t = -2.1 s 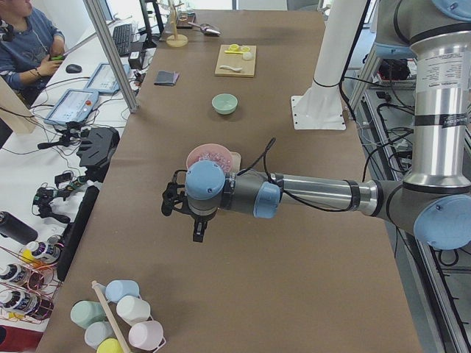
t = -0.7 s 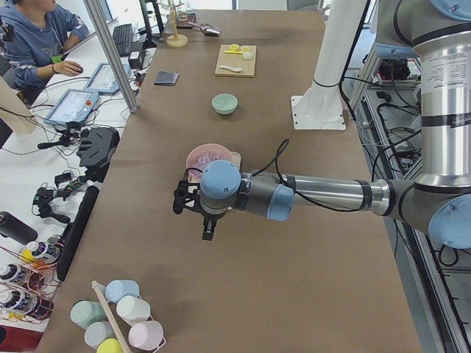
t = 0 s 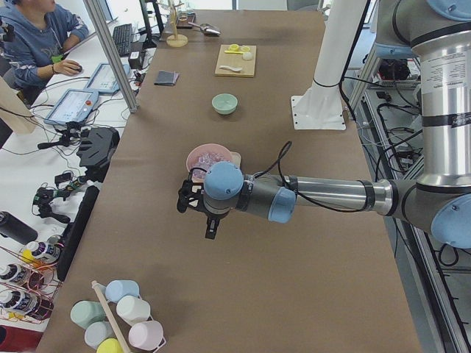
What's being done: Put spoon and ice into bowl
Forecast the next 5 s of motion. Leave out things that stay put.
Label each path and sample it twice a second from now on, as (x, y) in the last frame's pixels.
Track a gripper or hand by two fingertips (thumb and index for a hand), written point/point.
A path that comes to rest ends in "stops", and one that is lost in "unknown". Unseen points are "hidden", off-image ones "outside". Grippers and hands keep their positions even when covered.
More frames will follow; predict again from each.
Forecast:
hand on the left: (74, 63)/(82, 68) (67, 49)/(73, 54) (61, 36)/(65, 39) (55, 24)/(59, 27) (51, 14)/(56, 17) (46, 4)/(53, 7) (42, 5)/(48, 6) (37, 5)/(42, 5) (35, 6)/(41, 5) (33, 8)/(39, 7) (26, 14)/(20, 10)
robot's left gripper: (211, 231)/(216, 205) (215, 230)/(219, 203) (221, 225)/(226, 199) (214, 209)/(220, 185) (205, 190)/(210, 168) (201, 174)/(205, 153) (202, 164)/(206, 144) (203, 163)/(206, 143) stops
robot's right gripper: outside (236, 0)/outside (236, 3)/outside (233, 9)/(232, 4) (227, 21)/(228, 17) (222, 40)/(225, 35) (223, 56)/(226, 50) (226, 65)/(229, 59) (226, 71)/(229, 65) stops

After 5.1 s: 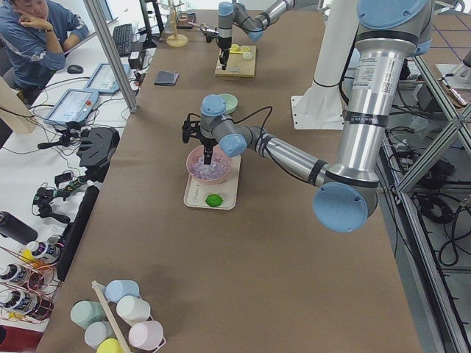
white spoon: (228, 69) (225, 78) (222, 86) (220, 93) (220, 97) (219, 101) stops
clear ice cube: (203, 170) (203, 170) (203, 170) (203, 170) (203, 170) (203, 170) (203, 157) (203, 147) (211, 126) (218, 105) (220, 102)
hand on the left: (24, 15)/(15, 10) (26, 17)/(17, 13) (28, 18)/(19, 16) (29, 18)/(21, 18) (29, 18)/(21, 17) (29, 18)/(21, 17) (33, 15)/(29, 12) (36, 12)/(34, 9) (39, 11)/(39, 7) (43, 9)/(45, 6) (45, 8)/(45, 3)
robot's left gripper: (207, 163)/(208, 146) (205, 165)/(208, 151) (203, 169)/(208, 157) (202, 173)/(207, 163) (203, 172)/(207, 165) (204, 171)/(206, 166) (204, 167)/(206, 164) (204, 143)/(206, 140) (215, 111)/(216, 108) (221, 97)/(222, 94) (221, 99)/(224, 90)
robot's right gripper: (225, 70)/(226, 69) (221, 76)/(222, 75) (215, 88)/(217, 87) (214, 93)/(215, 93) (212, 96)/(214, 95) (210, 96)/(214, 94) (210, 88)/(219, 85) (217, 68)/(224, 65) (221, 55)/(226, 51) (226, 40)/(229, 36) (229, 31)/(232, 26)

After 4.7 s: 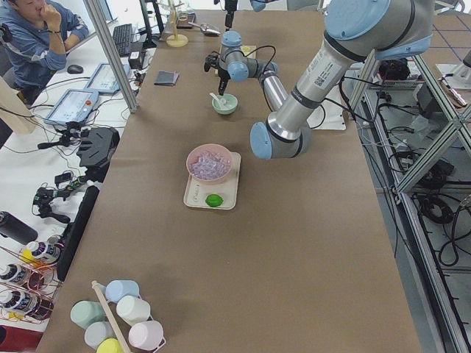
clear ice cube: (221, 95) (219, 108) hidden hidden hidden (223, 108) stops
robot's left gripper: (222, 95)/(223, 92) (220, 105)/(226, 93) (208, 125)/(218, 114) (201, 165)/(212, 150) (212, 208)/(221, 188) (219, 227)/(224, 204) (226, 233)/(227, 208) (226, 231)/(227, 206) stops
robot's right gripper: (228, 35)/(230, 30) (230, 29)/(232, 24) (235, 22)/(235, 16) (236, 16)/(235, 10) (233, 16)/(232, 10) (233, 14)/(232, 9) (233, 10)/(233, 6) stops

